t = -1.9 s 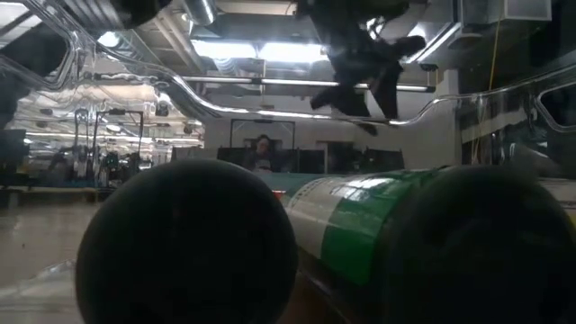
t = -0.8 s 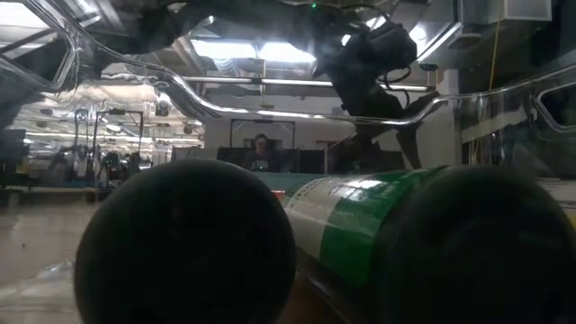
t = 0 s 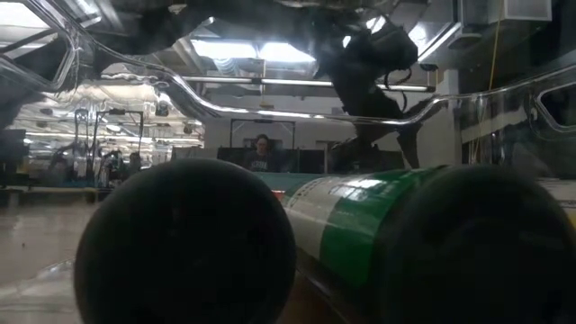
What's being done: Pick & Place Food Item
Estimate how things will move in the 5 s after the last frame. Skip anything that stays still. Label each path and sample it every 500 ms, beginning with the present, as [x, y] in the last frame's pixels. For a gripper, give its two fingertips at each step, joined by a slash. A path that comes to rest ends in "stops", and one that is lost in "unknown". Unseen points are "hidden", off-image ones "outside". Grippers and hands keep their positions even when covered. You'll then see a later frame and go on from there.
yellow-and-white spice jar: hidden hidden hidden [441, 73] hidden hidden [486, 5] [512, 33] [540, 93] [545, 153] [552, 183]
robot's left gripper: [397, 181]/[418, 174] [402, 216]/[424, 209] [424, 207]/[439, 199] [435, 65]/[447, 53] outside outside outside [446, 85]/[475, 66] [485, 130]/[517, 110] [500, 133]/[556, 95] [464, 7]/outside

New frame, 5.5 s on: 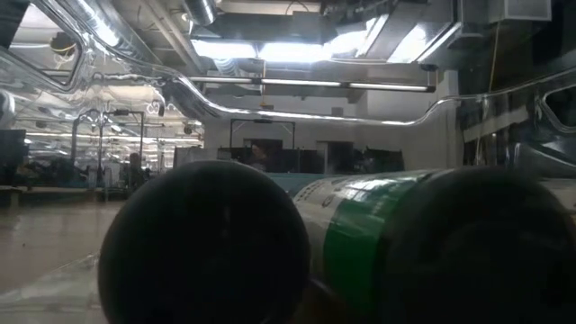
robot's left gripper: outside [258, 65]/[264, 57] [254, 81]/[229, 80] [225, 151]/[191, 146] [279, 155]/[296, 143] [335, 167]/[360, 152] [342, 181]/[372, 163] [340, 219]/[372, 205] [339, 239]/[357, 233] [419, 151]/[420, 151] [419, 73]/[421, 71]

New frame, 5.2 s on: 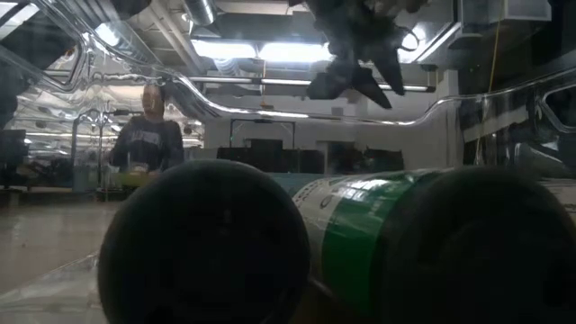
dark round-ended bottle: [204, 260] [204, 260] [204, 260] [204, 260] [204, 260] [204, 260] [204, 260] [204, 260] [204, 260] [191, 260] [135, 261]
green-label spice jar: [437, 252] [437, 252] [437, 252] [437, 252] [437, 252] [437, 252] [437, 252] [437, 252] [437, 252] [428, 252] [391, 252]
red-capped spice jar: hidden hidden hidden hidden hidden [428, 158] hidden hidden [495, 45] [494, 97] [531, 235]
robot's left gripper: [388, 105]/[399, 96] [381, 181]/[424, 162] [370, 220]/[416, 208] [368, 232]/[399, 227] [386, 228]/[412, 221] [420, 136]/[441, 123] outside outside [411, 103]/[469, 81] [355, 169]/[420, 154] [336, 192]/[447, 168]

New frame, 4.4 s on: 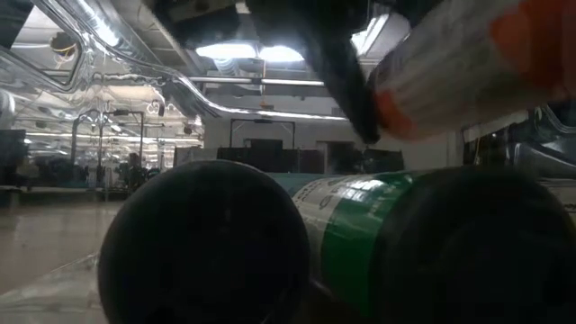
dark round-ended bottle: [204, 260] [137, 261] [128, 262] [126, 263] [126, 263] [126, 263] [126, 263] [139, 259] [201, 239] [224, 244] [202, 270]
green-label spice jar: [437, 252] [392, 252] [386, 253] [385, 254] [385, 254] [385, 254] [385, 254] [395, 249] [446, 226] [471, 228] [462, 252]
clear plastic bin: [301, 203] [301, 203] [301, 203] [301, 203] [301, 203] [301, 203] [301, 203] [303, 203] [311, 200] [315, 198] [315, 198]
red-capped spice jar: [484, 63] [533, 234] [525, 237] [524, 238] [524, 238] [524, 238] [524, 238] [524, 238] hidden hidden hidden
robot's left gripper: [376, 143]/[441, 125] [340, 198]/[441, 176] [352, 23]/outside [264, 31]/[288, 20] [237, 118]/[232, 107] [269, 127]/[286, 113] [163, 158]/[158, 154] [123, 202]/[114, 201] [133, 224]/[131, 219] [219, 234]/[223, 232] [242, 201]/[245, 198]

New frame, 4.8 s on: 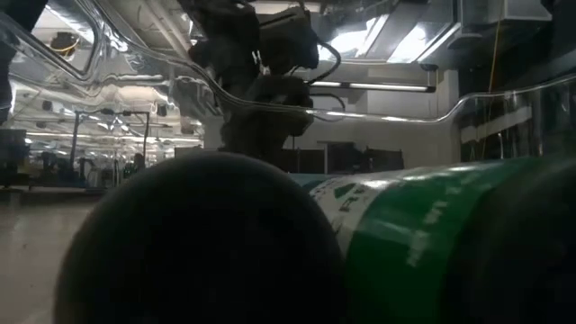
small orange container: hidden hidden hidden hidden [376, 93] [393, 40] [407, 4] [411, 2] stops
robot's left gripper: [272, 207]/[276, 204] [196, 185]/[197, 179] [243, 174]/[269, 154] [230, 227]/[256, 219] [321, 182]/[330, 176] [402, 3]/outside outside outside outside outside [411, 5]/outside

